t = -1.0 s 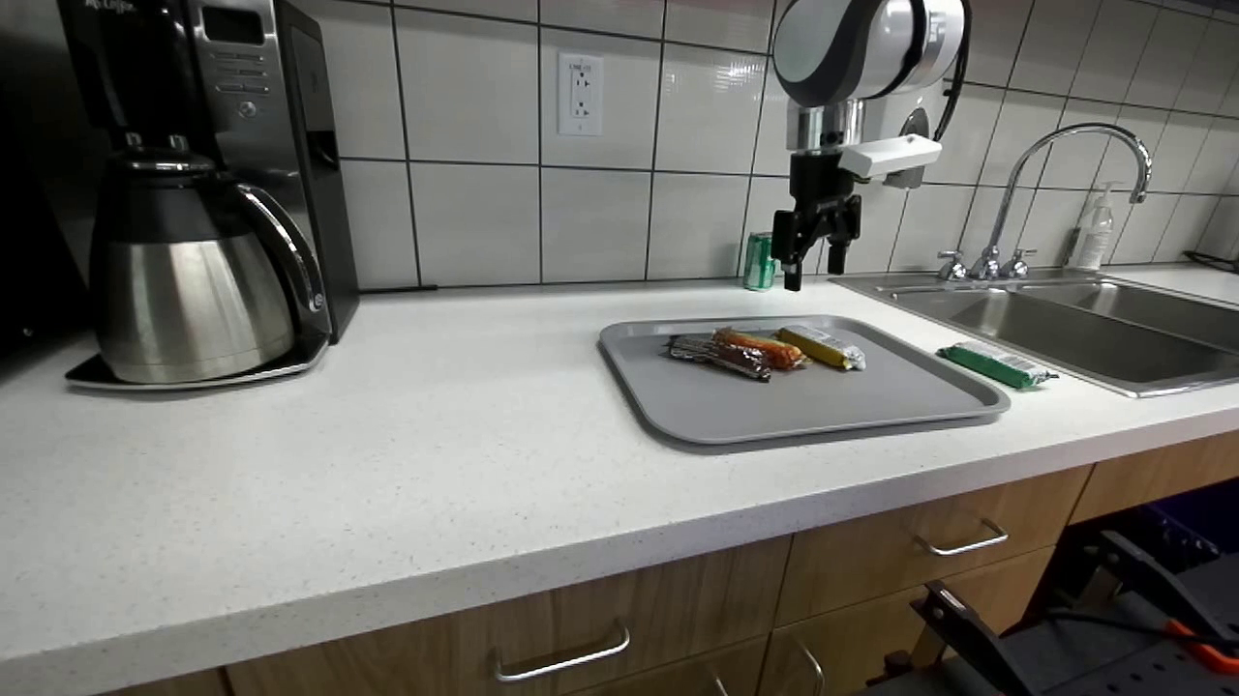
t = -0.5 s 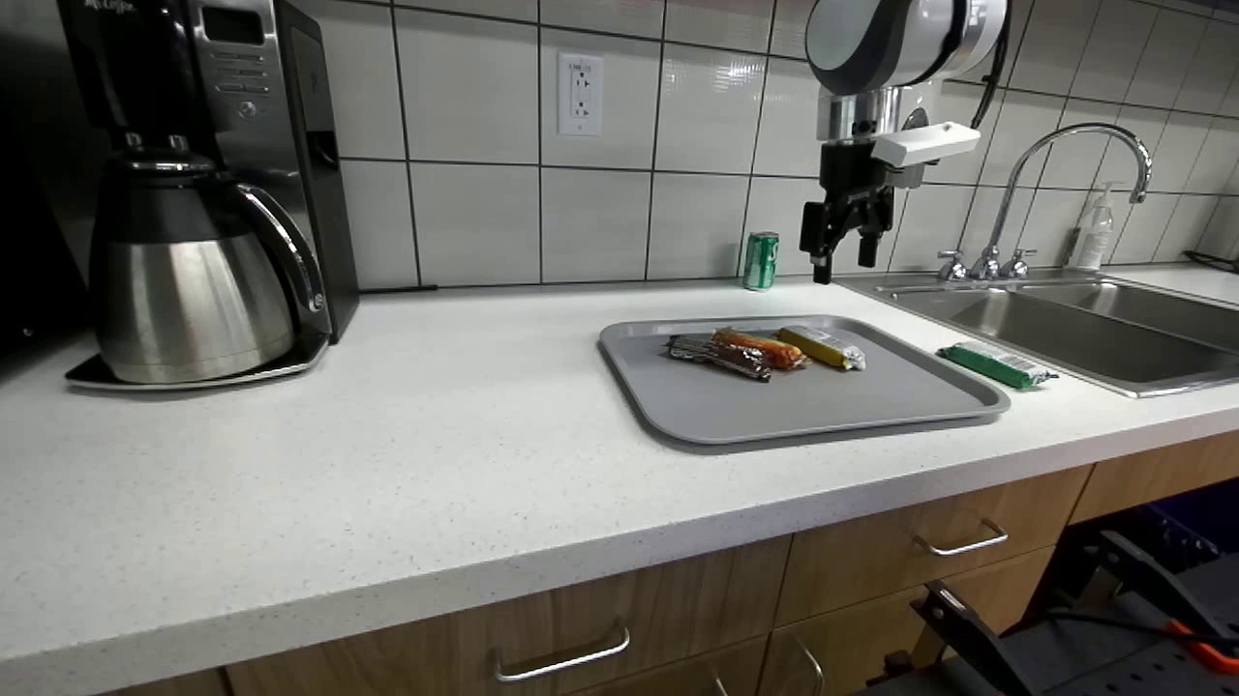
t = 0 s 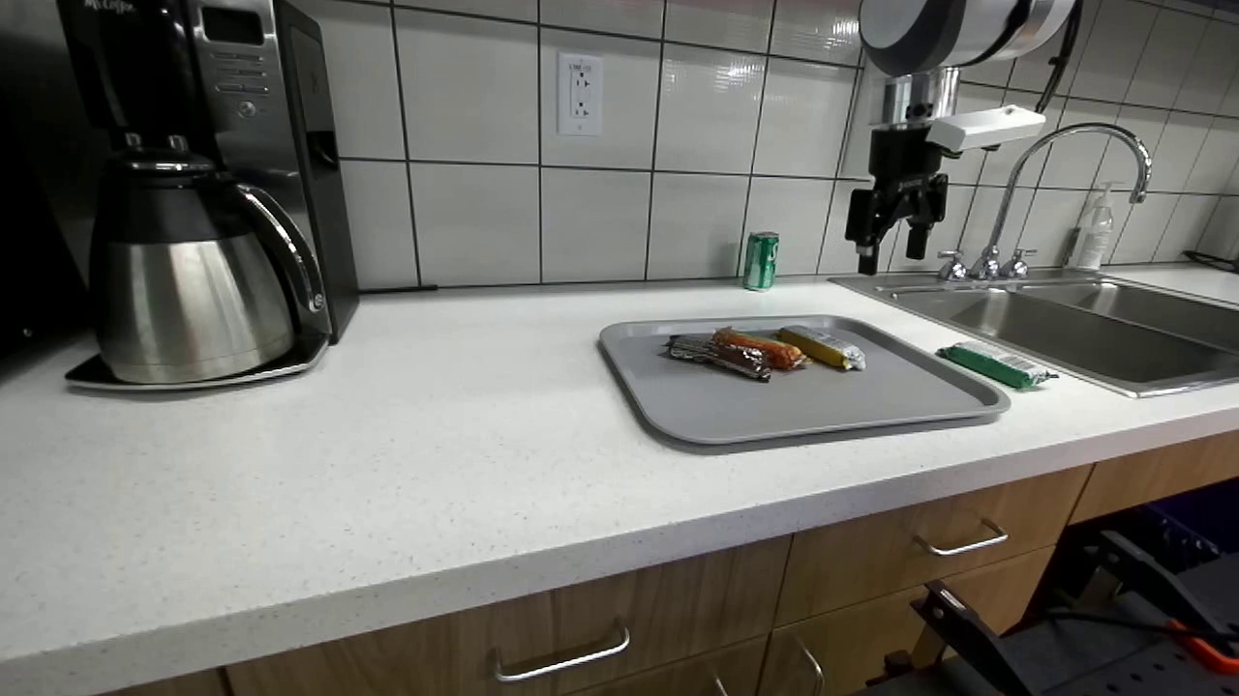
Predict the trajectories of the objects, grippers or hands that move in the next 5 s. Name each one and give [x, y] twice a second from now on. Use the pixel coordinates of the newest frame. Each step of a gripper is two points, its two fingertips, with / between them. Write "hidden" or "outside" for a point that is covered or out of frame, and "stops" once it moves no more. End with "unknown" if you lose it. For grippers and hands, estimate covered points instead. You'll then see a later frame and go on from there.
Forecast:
gripper: [911, 258]/[870, 274] [930, 260]/[888, 276] [930, 262]/[888, 277] [942, 262]/[899, 277] [977, 264]/[931, 278] [996, 273]/[948, 287] [1011, 296]/[961, 309] [1016, 321]/[966, 335] [1021, 338]/[971, 352] [1023, 347]/[973, 362] [1010, 357]/[982, 365]

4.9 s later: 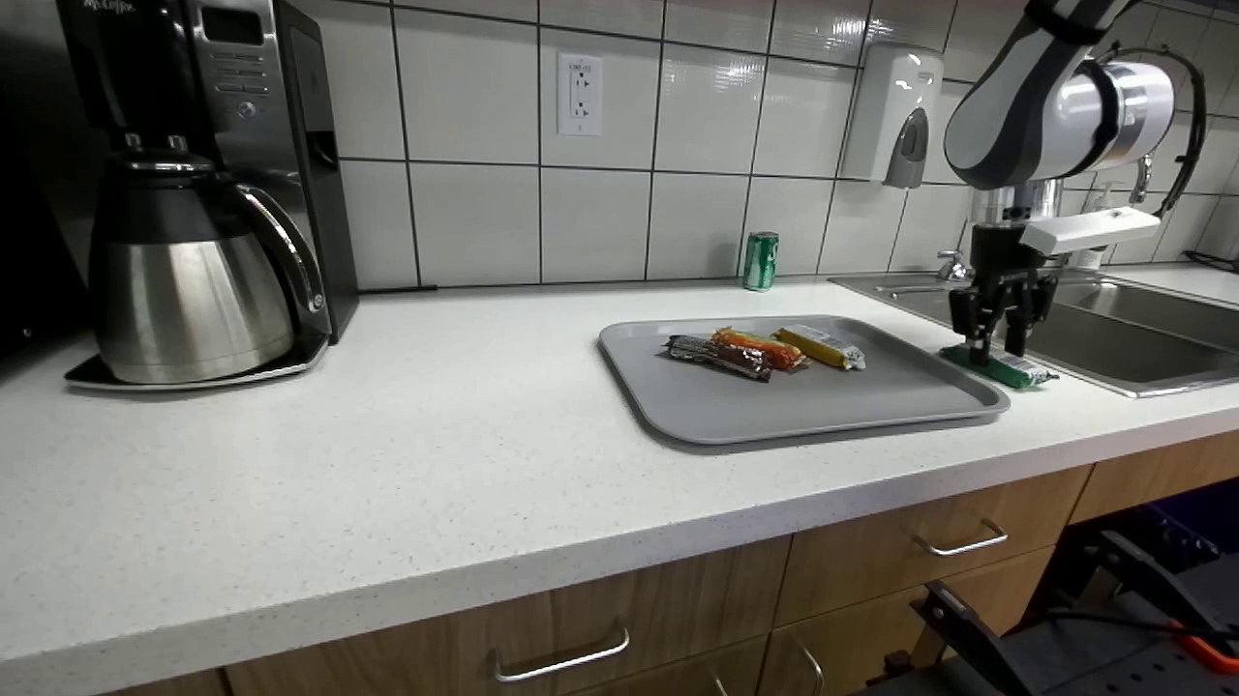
green snack bar: [999, 365] [999, 362] [996, 345] [972, 328] [936, 331] [919, 343] [910, 358] [904, 367] stops
gripper: [1012, 355]/[981, 364] [1006, 358]/[986, 364] [1001, 336]/[981, 342] [981, 318]/[961, 324] [938, 322]/[920, 329] [911, 341]/[895, 348] [909, 348]/[890, 357] [918, 323]/[879, 342] [922, 279]/[880, 296] [926, 258]/[884, 272] [927, 258]/[884, 273]

